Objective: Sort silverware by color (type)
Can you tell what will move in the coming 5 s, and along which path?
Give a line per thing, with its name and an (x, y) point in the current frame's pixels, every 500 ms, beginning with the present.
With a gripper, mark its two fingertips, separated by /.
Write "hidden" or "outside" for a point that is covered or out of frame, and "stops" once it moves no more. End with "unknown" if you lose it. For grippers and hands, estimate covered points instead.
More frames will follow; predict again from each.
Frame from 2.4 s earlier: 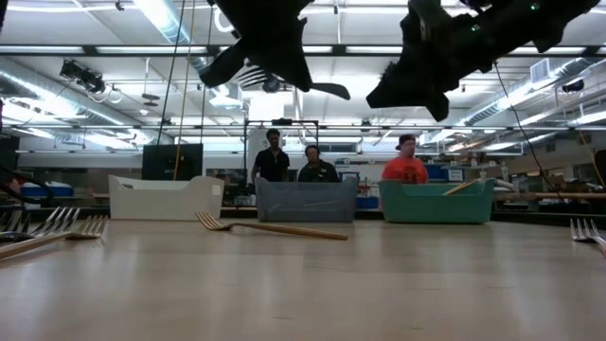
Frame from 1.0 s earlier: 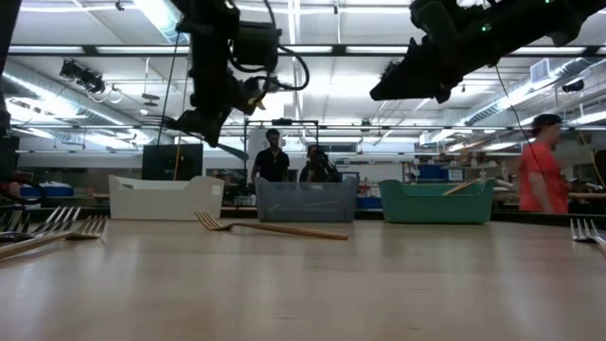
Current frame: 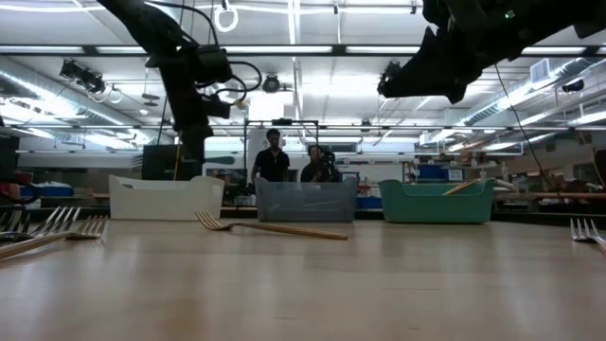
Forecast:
black fork: (184, 161) (176, 170) (168, 179) hidden hidden hidden hidden hidden hidden hidden hidden
robot's left gripper: (202, 163)/(202, 163) (200, 168)/(200, 168) (190, 184)/(191, 184) (182, 187)/(183, 188) (182, 187)/(183, 189) (179, 178)/(179, 180) (188, 169)/(188, 171) (198, 159)/(196, 162) (223, 154)/(219, 157) (235, 175)/(224, 179) (246, 207)/(232, 213)

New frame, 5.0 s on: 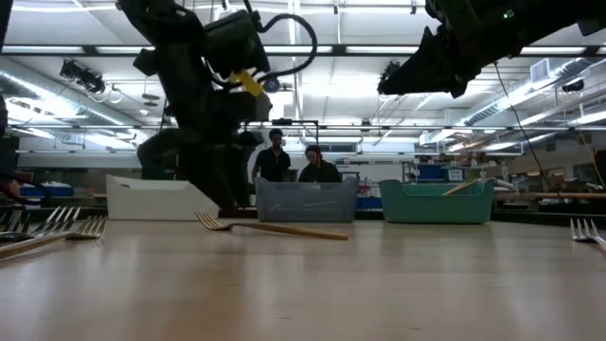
gold fork: (271, 227) (271, 227) (270, 226) (290, 204) (307, 181) (320, 159) (330, 139) (339, 129) (344, 123) (344, 120) (348, 129)
robot's left gripper: (246, 207)/(232, 213) (238, 231)/(230, 234) (234, 232)/(233, 232) (260, 208)/(260, 209) (279, 187)/(278, 188) (300, 164)/(300, 164) (313, 144)/(313, 144) (325, 136)/(326, 136) (336, 126)/(337, 125) (335, 127)/(336, 125) (326, 130)/(328, 129)
robot's right gripper: (382, 89)/(383, 92) (382, 89)/(383, 91) (380, 88)/(381, 90) (380, 90)/(381, 91) (382, 93)/(383, 94) (377, 90)/(377, 90) (355, 116)/(354, 111) (361, 124)/(357, 105) (361, 123)/(357, 109) (360, 119)/(359, 116) (358, 128)/(357, 124)

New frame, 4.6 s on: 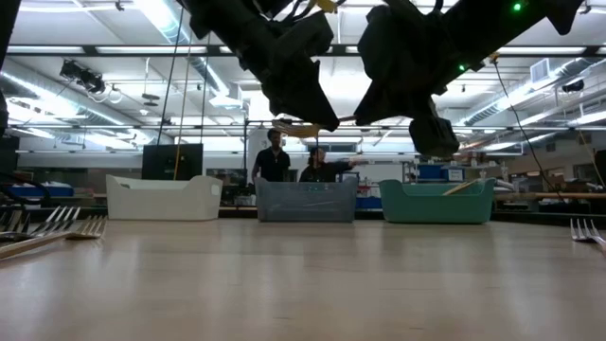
gold fork: (344, 120) (348, 131) (365, 139) (385, 103) (401, 71) (402, 81) (421, 117) (430, 145) (436, 172) (441, 188) (446, 194)
robot's left gripper: (334, 127)/(336, 125) (320, 129)/(321, 129) (294, 121)/(295, 123) (268, 130)/(268, 133) (247, 135)/(246, 139) (236, 132)/(235, 134) (238, 133)/(239, 135) (245, 125)/(247, 126) stops
robot's right gripper: (358, 119)/(358, 117) (359, 130)/(357, 126) (378, 136)/(376, 133) (392, 105)/(390, 102) (403, 76)/(402, 74) (403, 85)/(402, 83) (421, 119)/(419, 118) (438, 136)/(436, 134) (440, 168)/(438, 167) (440, 187)/(437, 186) (446, 191)/(438, 188)

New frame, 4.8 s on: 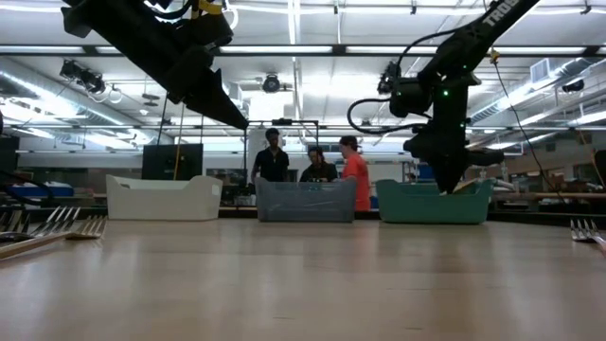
robot's left gripper: (245, 126)/(247, 126) (245, 126)/(247, 126) (247, 124)/(249, 124) (247, 124)/(249, 124) (251, 119)/(253, 120) (260, 107)/(261, 109) (261, 104)/(262, 106) (272, 85)/(273, 87) (269, 93)/(270, 94) stops
robot's right gripper: (447, 193)/(442, 191) (439, 173)/(430, 168) (418, 154)/(416, 151) (406, 143)/(411, 148) (434, 132)/(440, 141) (507, 159)/(514, 165) (535, 181)/(553, 187) (542, 179)/(581, 191) (570, 232)/outside (600, 245)/outside outside

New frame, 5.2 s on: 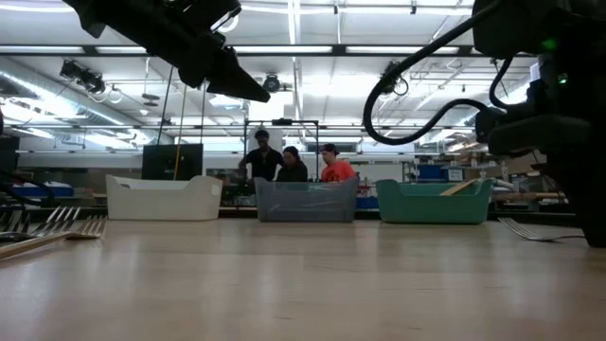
silver fork with pink handle: (589, 237) (557, 225) (521, 211) (475, 171) (427, 125) (410, 87) (414, 54) (418, 22) (396, 5) (378, 7) (365, 11)
robot's left gripper: (268, 97)/(269, 98) (272, 94)/(270, 94) (262, 110)/(260, 108) (255, 78)/(254, 72) (238, 15)/(236, 6) outside outside outside outside outside outside
robot's right gripper: (604, 254)/outside (537, 216)/(537, 216) (505, 211)/(504, 211) (475, 198)/(475, 198) (425, 131)/(424, 131) (401, 82)/(400, 82) (403, 22)/(403, 23) outside outside outside outside

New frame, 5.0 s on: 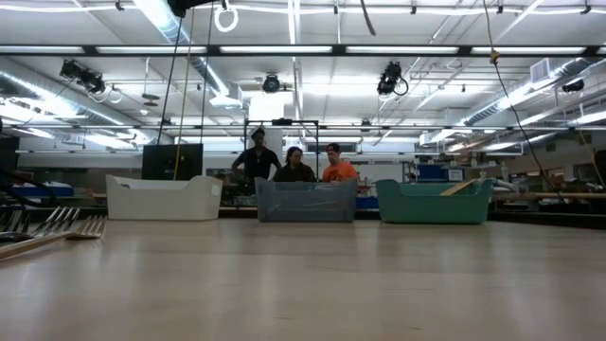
silver fork with pink handle: (365, 11) (338, 34) (312, 59) (305, 95) (304, 120) (303, 153) (302, 179) (301, 176) (303, 178) (304, 185) (303, 207)
robot's left gripper: outside (233, 19)/(236, 15) (221, 24)/(224, 22) stops
robot's right gripper: outside (326, 14)/(326, 14) (312, 61)/(312, 61) (301, 91)/(301, 91) (305, 115)/(305, 115) (297, 151)/(297, 151) (303, 178)/(303, 178) (295, 172)/(295, 172) (298, 175)/(297, 173) (298, 177)/(298, 175) (301, 178)/(299, 171)

